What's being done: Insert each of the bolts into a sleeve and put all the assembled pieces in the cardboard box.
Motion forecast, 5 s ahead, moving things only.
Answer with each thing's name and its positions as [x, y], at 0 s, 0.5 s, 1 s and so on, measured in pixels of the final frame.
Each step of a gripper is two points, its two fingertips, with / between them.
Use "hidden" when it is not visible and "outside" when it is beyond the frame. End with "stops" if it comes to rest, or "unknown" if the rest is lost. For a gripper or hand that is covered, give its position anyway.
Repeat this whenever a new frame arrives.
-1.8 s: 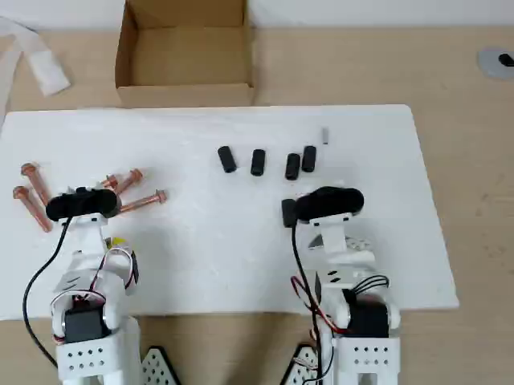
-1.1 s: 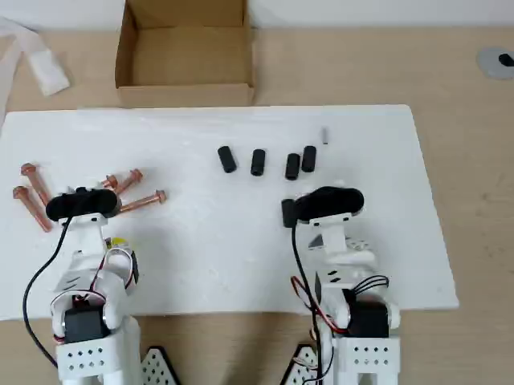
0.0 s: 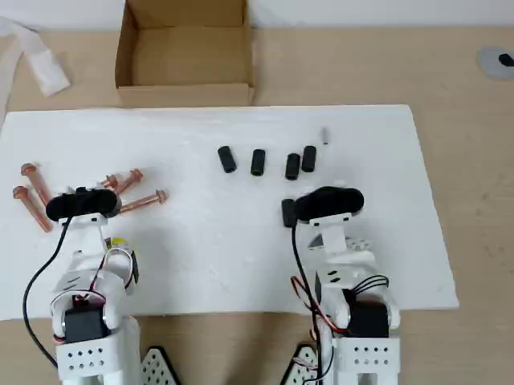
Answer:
left gripper: [88, 204]/[96, 204] [88, 204]/[96, 204] [88, 204]/[96, 204] [88, 204]/[96, 204] [88, 204]/[96, 204] [88, 204]/[96, 204] [88, 204]/[96, 204] [88, 204]/[96, 204] [87, 204]/[95, 204] [80, 203]/[89, 203] [45, 198]/[56, 195]
right gripper: [318, 201]/[326, 200] [318, 201]/[326, 200] [318, 201]/[326, 200] [318, 201]/[326, 200] [318, 201]/[326, 200] [318, 201]/[326, 200] [318, 201]/[326, 200] [318, 201]/[326, 200] [318, 201]/[326, 200] [319, 200]/[327, 199] [322, 185]/[330, 184]

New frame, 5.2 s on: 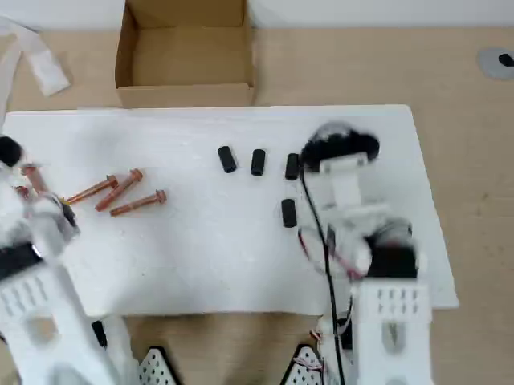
copper bolt: [32, 209] [32, 209] [32, 209] [32, 209] [32, 209] hidden hidden hidden [51, 233] [45, 226] [43, 225]
copper bolt: [38, 185] [38, 185] [38, 185] [38, 185] [38, 185] [41, 184] [44, 182] stops
left gripper: [27, 191]/[42, 184] [10, 197]/[29, 181] [13, 204]/[35, 184] [16, 204]/[34, 188] [19, 204]/[34, 192] [16, 202]/[30, 191] [11, 198]/[24, 189] [12, 200]/[24, 192] [32, 219]/[44, 213] [38, 225]/[50, 221] [36, 226]/[48, 222]
right gripper: [324, 160]/[333, 159] [255, 133]/[264, 128] [247, 136]/[256, 130] [247, 136]/[256, 130] [247, 136]/[256, 130] [246, 138]/[256, 131] [244, 141]/[257, 132] [240, 140]/[255, 130] [227, 125]/[246, 118] [210, 141]/[232, 132] [210, 156]/[230, 148]

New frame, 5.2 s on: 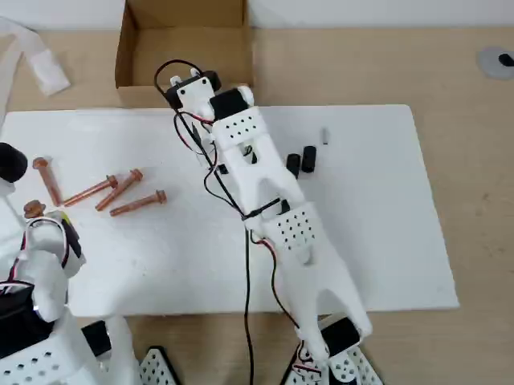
copper bolt: [43, 226] [43, 226] [40, 224] [26, 211] [34, 197] [108, 183] [183, 170] [204, 168] [212, 169] [216, 169] [213, 165]
black sleeve: [222, 161] [222, 161] [221, 160] hidden hidden hidden [225, 203] stops
left gripper: [35, 227]/[48, 223] [35, 227]/[48, 223] [32, 223]/[45, 219] [16, 207]/[31, 201] [23, 193]/[40, 187] [96, 175]/[113, 172] [169, 158]/[186, 158] [190, 155]/[207, 156] [198, 156]/[215, 157] [202, 155]/[219, 156] [199, 150]/[216, 150]
right gripper: [212, 160]/[231, 152] [213, 160]/[229, 154] [215, 144]/[230, 139] [235, 93]/[251, 86] [274, 138]/[293, 129] [248, 168]/[265, 159] [221, 198]/[238, 189] [217, 205]/[233, 195] stops

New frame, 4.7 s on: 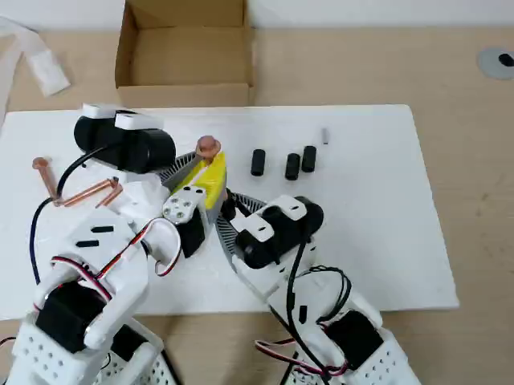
copper bolt: [216, 168] [211, 162] [214, 168] [218, 178] [224, 193] [232, 186] [244, 156] hidden hidden hidden hidden
black sleeve: [226, 204] [226, 204] [226, 204] [226, 204] [226, 203] [231, 186] [244, 156] hidden hidden hidden hidden
left gripper: [202, 155]/[220, 155] [196, 146]/[214, 147] [199, 155]/[217, 155] [205, 165]/[223, 166] [211, 180]/[235, 185] [180, 184]/[211, 188] [112, 171]/[137, 170] [75, 179]/[86, 176] [71, 181]/[81, 180] [81, 187]/[91, 185] [81, 187]/[91, 185]
right gripper: [218, 205]/[234, 196] [217, 205]/[233, 196] [218, 205]/[234, 196] [218, 205]/[235, 196] [218, 205]/[235, 195] [223, 188]/[241, 179] [227, 137]/[246, 129] [197, 47]/[213, 41] [218, 48]/[231, 45] [224, 68]/[237, 66] [226, 69]/[239, 67]

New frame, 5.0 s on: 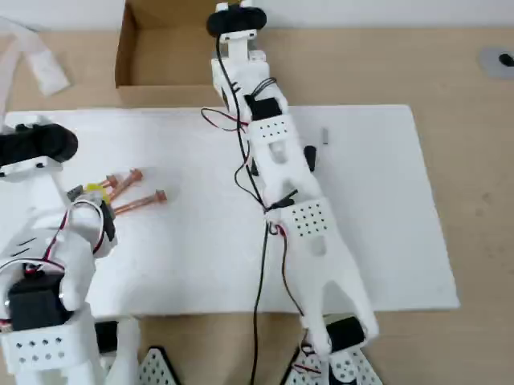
copper bolt: hidden hidden [47, 180] [47, 181] [46, 182] [38, 180] [24, 188] [39, 189] [40, 188] [39, 192] [38, 197]
left gripper: [81, 187]/[91, 185] [42, 176]/[57, 167] [22, 172]/[40, 158] [29, 179]/[48, 164] [36, 184]/[52, 171] [31, 182]/[44, 175] [17, 188]/[29, 182] [33, 194]/[45, 190] [36, 195]/[49, 192] [35, 199]/[48, 194] [34, 202]/[47, 198]
right gripper: [226, 69]/[239, 67] [226, 73]/[240, 70] [226, 76]/[240, 73] [226, 78]/[241, 73] [225, 78]/[243, 73] [227, 79]/[248, 73] [241, 91]/[263, 88] [247, 134]/[269, 132] [244, 155]/[266, 153] [243, 160]/[264, 158] [242, 162]/[263, 159]

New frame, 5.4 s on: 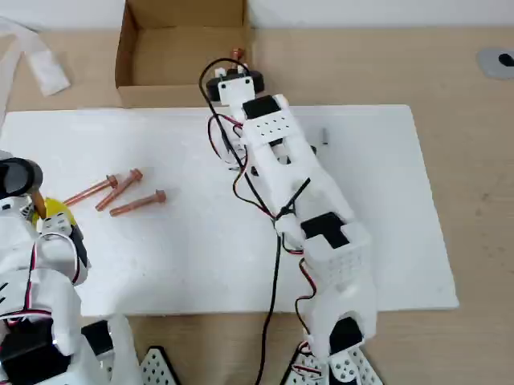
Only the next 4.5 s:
copper bolt: [38, 201] [38, 201] [38, 201] [35, 200] [23, 186] [21, 158] [55, 144] [110, 145] [162, 151] [177, 147]
black sleeve: [258, 162] [255, 164] [252, 166] [252, 160] [251, 148] hidden hidden hidden [209, 191] [210, 190]
left gripper: [33, 205]/[47, 201] [33, 205]/[47, 201] [33, 205]/[47, 201] [29, 203]/[43, 198] [15, 187]/[29, 181] [13, 160]/[28, 155] [50, 146]/[66, 142] [104, 145]/[120, 143] [156, 148]/[171, 151] [170, 145]/[187, 146]
right gripper: [241, 164]/[263, 160] [242, 164]/[261, 160] [244, 165]/[260, 160] [244, 158]/[258, 153] [232, 124]/[248, 119] [208, 100]/[224, 94] [200, 145]/[216, 137] [203, 192]/[220, 182] stops

